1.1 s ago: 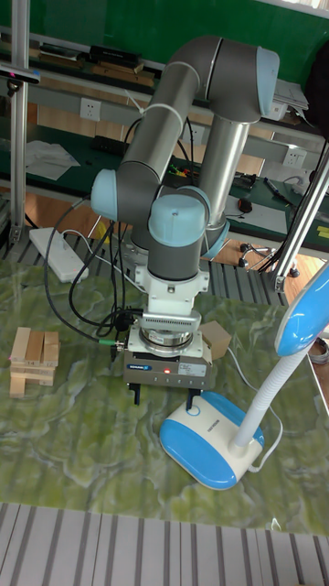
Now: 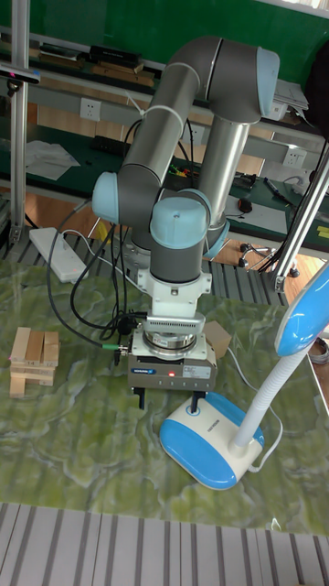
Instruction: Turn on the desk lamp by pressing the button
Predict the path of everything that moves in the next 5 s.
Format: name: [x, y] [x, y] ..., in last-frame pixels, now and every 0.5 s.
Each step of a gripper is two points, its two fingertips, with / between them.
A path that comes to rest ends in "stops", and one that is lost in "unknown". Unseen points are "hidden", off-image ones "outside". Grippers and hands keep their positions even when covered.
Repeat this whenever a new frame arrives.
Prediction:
black two-finger gripper: [141, 409]/[193, 412] [141, 410]/[193, 413] [141, 410]/[192, 413] [142, 411]/[193, 414] [143, 409]/[194, 411] [143, 394]/[195, 394] [143, 378]/[196, 378] [148, 362]/[197, 361] [153, 346]/[199, 345] [160, 331]/[194, 331] [169, 312]/[188, 313]

